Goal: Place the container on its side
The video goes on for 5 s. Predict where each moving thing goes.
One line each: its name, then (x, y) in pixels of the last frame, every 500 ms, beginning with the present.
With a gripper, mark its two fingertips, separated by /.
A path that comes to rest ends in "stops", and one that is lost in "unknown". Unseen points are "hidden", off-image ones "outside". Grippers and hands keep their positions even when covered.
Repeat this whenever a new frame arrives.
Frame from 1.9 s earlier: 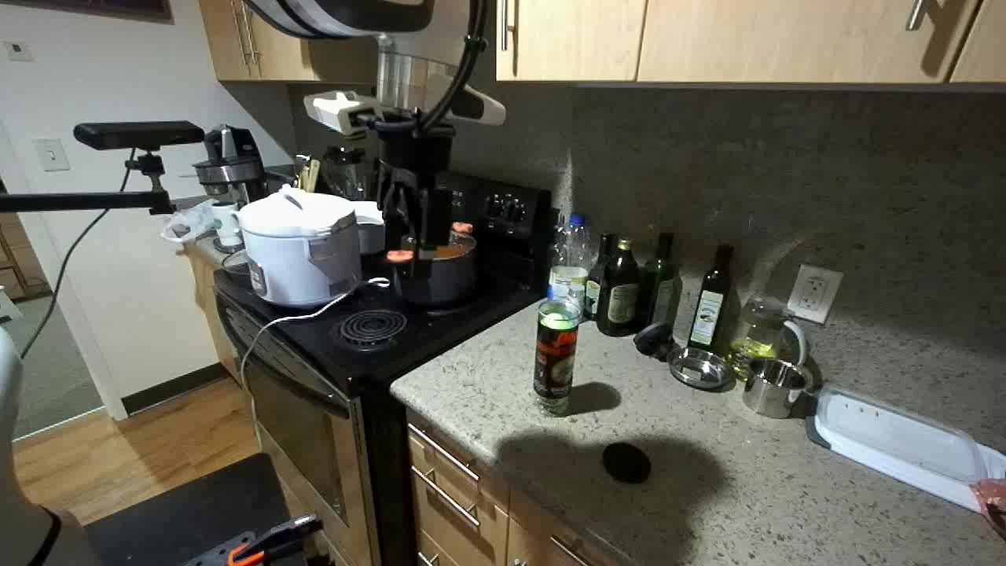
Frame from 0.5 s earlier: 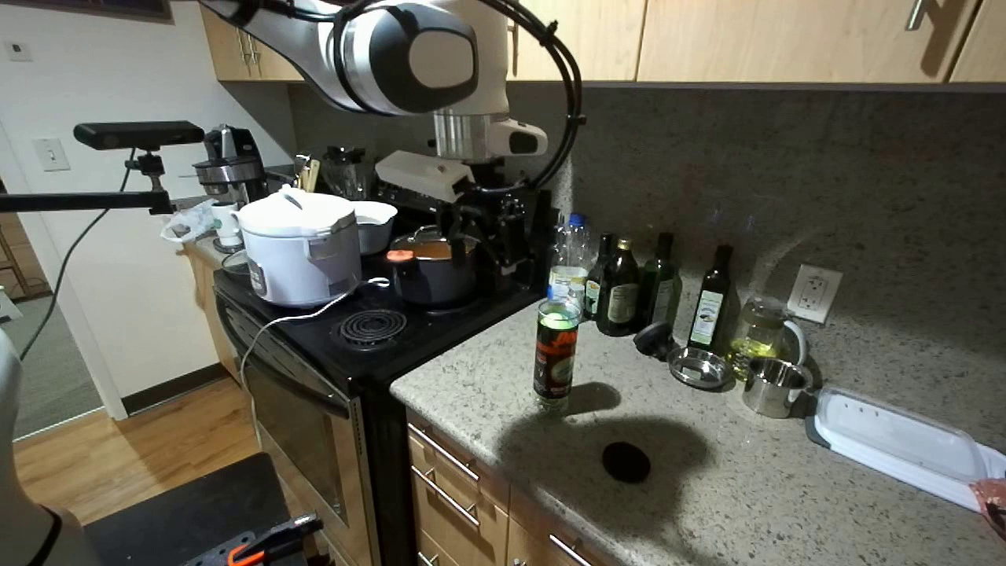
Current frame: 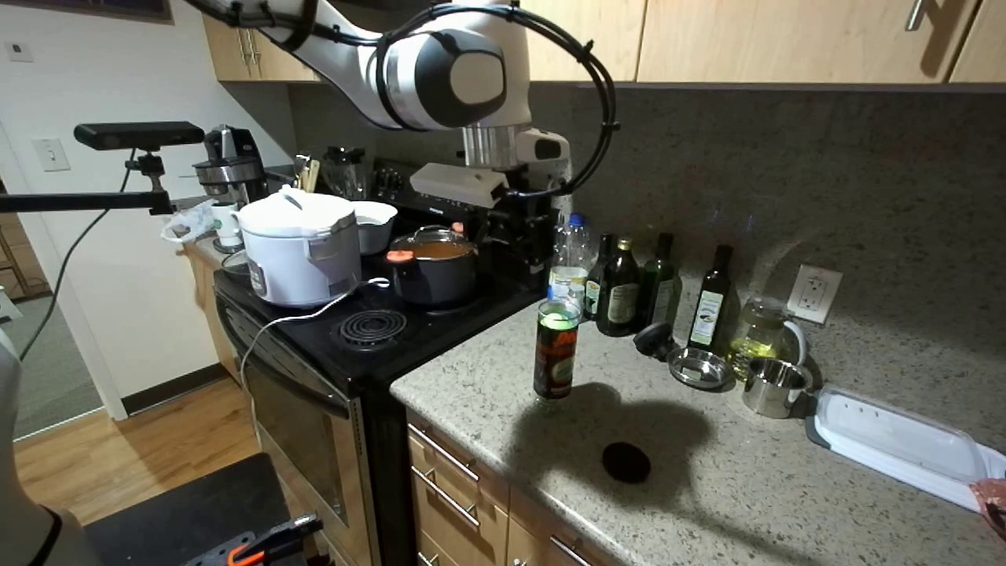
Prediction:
tall clear cylindrical can with black and red label: (555, 357) (555, 357) (555, 357) (555, 357) (555, 357) (555, 357) (553, 357) (548, 353) (536, 343) (537, 335) (533, 328)
gripper: (531, 284)/(488, 269) (539, 284)/(496, 269) (548, 293)/(506, 277) (578, 302)/(537, 286) (590, 308)/(556, 294) (587, 323)/(562, 312) (576, 328)/(569, 324) (567, 321)/(565, 320) (558, 319)/(556, 318) stops

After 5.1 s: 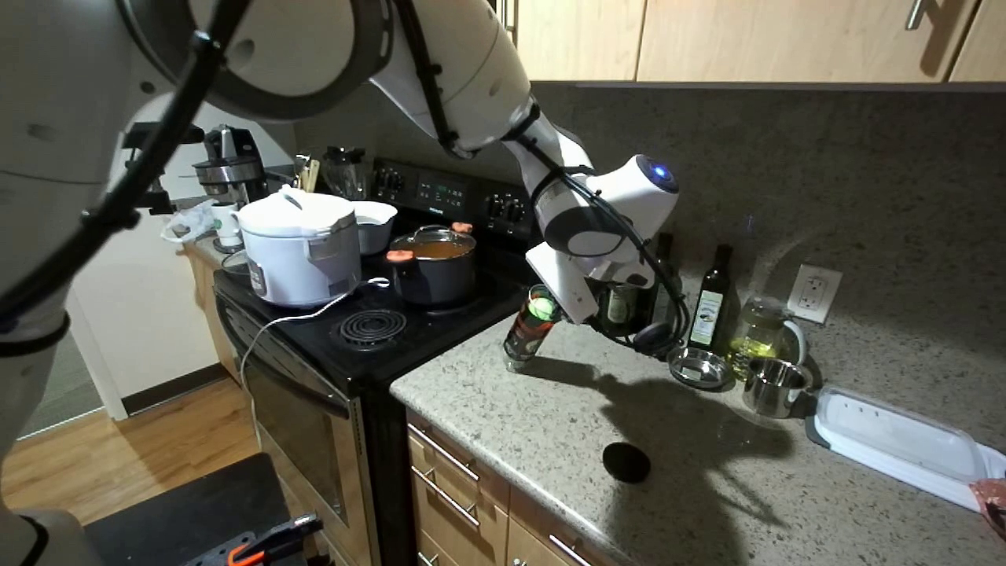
tall clear cylindrical can with black and red label: (531, 327) (534, 331) (537, 333) (541, 334) (544, 335) (544, 332) (539, 329) (534, 335) (534, 335) (539, 338) (541, 345)
gripper: (558, 320)/(556, 318) (563, 333)/(562, 331) (565, 337)/(564, 335) (565, 336)/(564, 334) (573, 333)/(571, 331) (576, 342)/(574, 340) (569, 342)/(569, 340) (565, 352)/(564, 350) (565, 352)/(565, 350) (568, 356)/(568, 354) (567, 365)/(567, 362)

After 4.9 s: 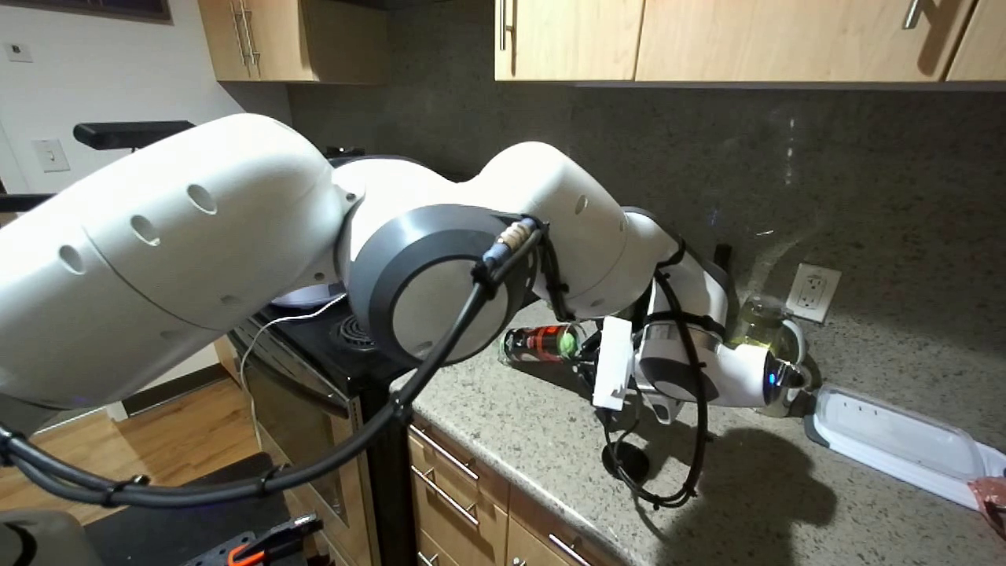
tall clear cylindrical can with black and red label: (541, 344) (542, 346) (545, 347) (547, 353) (551, 362) hidden hidden hidden hidden (556, 365) (556, 365)
gripper: (567, 364)/(567, 361) (567, 367)/(567, 365) (569, 371)/(570, 369) (571, 375)/(572, 373) (565, 382)/(566, 380) (564, 385)/(565, 383) (565, 386)/(566, 384) (564, 395)/(570, 385) (570, 397)/(577, 386) (581, 395)/(588, 383) (595, 387)/(603, 371)

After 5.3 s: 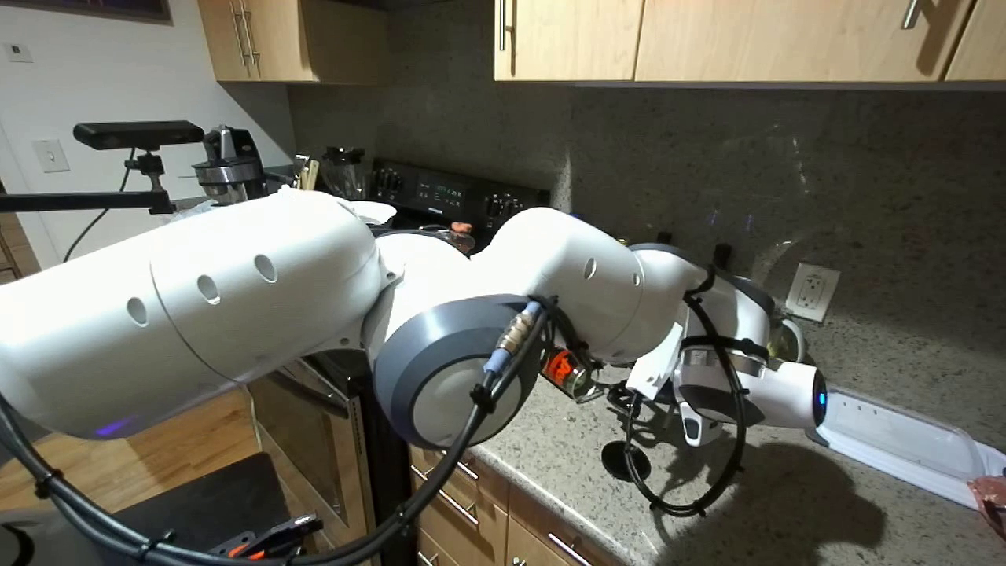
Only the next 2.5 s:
gripper: (599, 388)/(610, 365) (595, 382)/(606, 342) (576, 367)/(580, 326) (557, 365)/(548, 323) (547, 362)/(526, 325) (547, 351)/(516, 321)

